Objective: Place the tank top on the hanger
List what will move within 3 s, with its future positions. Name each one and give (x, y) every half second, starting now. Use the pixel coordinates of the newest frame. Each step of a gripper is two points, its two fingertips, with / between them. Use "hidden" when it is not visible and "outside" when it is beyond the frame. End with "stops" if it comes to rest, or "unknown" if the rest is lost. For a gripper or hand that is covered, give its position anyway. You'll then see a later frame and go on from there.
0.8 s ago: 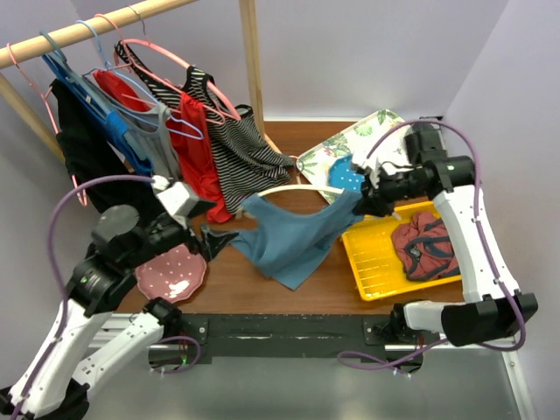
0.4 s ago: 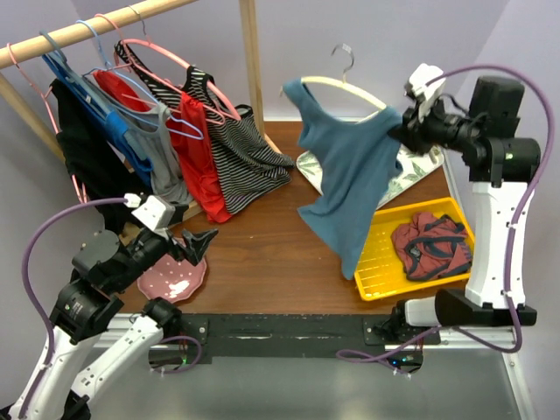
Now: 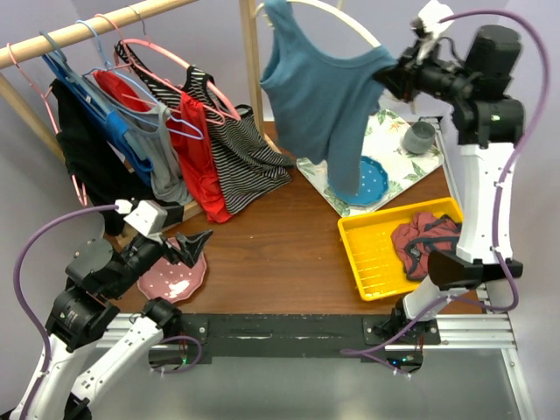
teal tank top: (322, 98) (287, 118) (250, 105) (242, 103) (235, 101) (239, 103) (241, 103)
cream hanger: (337, 19) (285, 50) (235, 35) (225, 33) (215, 31) (224, 37) (227, 43)
robot's left gripper: (182, 207)/(211, 228) (186, 211)/(215, 230) (185, 211)/(214, 228) (186, 211)/(214, 227) (186, 211)/(213, 226) (146, 193)/(182, 204) (104, 189)/(144, 199)
robot's right gripper: (372, 74)/(376, 70) (322, 92)/(325, 88) (269, 73)/(273, 69) (244, 69)/(247, 65) (232, 84)/(255, 60) (348, 72)/(391, 42) (420, 131)/(471, 120)

